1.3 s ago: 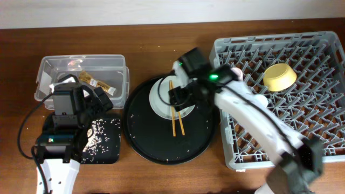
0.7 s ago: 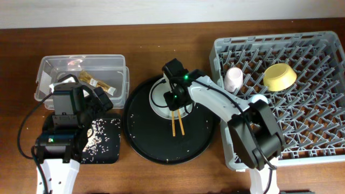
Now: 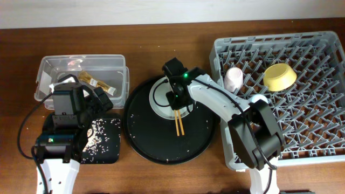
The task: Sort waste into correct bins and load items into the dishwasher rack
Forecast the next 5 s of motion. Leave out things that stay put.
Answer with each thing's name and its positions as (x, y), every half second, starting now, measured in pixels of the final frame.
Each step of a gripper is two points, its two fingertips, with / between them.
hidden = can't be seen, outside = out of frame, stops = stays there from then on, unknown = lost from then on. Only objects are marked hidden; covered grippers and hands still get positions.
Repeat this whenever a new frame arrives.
wooden chopstick: (178, 108) (199, 107) (233, 111) (230, 125) (230, 125) hidden (230, 125) stops
wooden chopstick: (175, 109) (173, 112) (173, 112) (173, 112) (173, 112) (175, 112) (229, 116) (238, 116) (232, 124) stops
robot's right gripper: (176, 104)/(180, 102) (184, 100)/(184, 99) (236, 107)/(237, 107) (225, 112)/(232, 111) (161, 110)/(170, 105) (174, 111)/(174, 111) (239, 107)/(240, 107) (235, 111)/(236, 111) (196, 104)/(203, 102) (186, 101)/(194, 99) (197, 98)/(205, 97)

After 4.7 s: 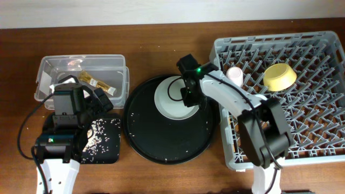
pale grey plate: (177, 98) (176, 100) (253, 69) (263, 68) stops
robot's left gripper: (76, 108)/(103, 94) (76, 108)/(103, 94) (76, 108)/(103, 94) (76, 108)/(103, 94) (76, 108)/(103, 94) (76, 108)/(103, 94) (76, 108)/(103, 94) (76, 108)/(103, 94) (76, 108)/(103, 94) (70, 109)/(98, 94) (79, 123)/(103, 115)
robot's right gripper: (190, 102)/(198, 100) (198, 102)/(199, 101) (304, 52)/(304, 52) (277, 60)/(304, 50) (222, 54)/(250, 47) (243, 50)/(280, 41) (277, 153)/(318, 144) (235, 119)/(261, 116) (239, 118)/(267, 116) stops

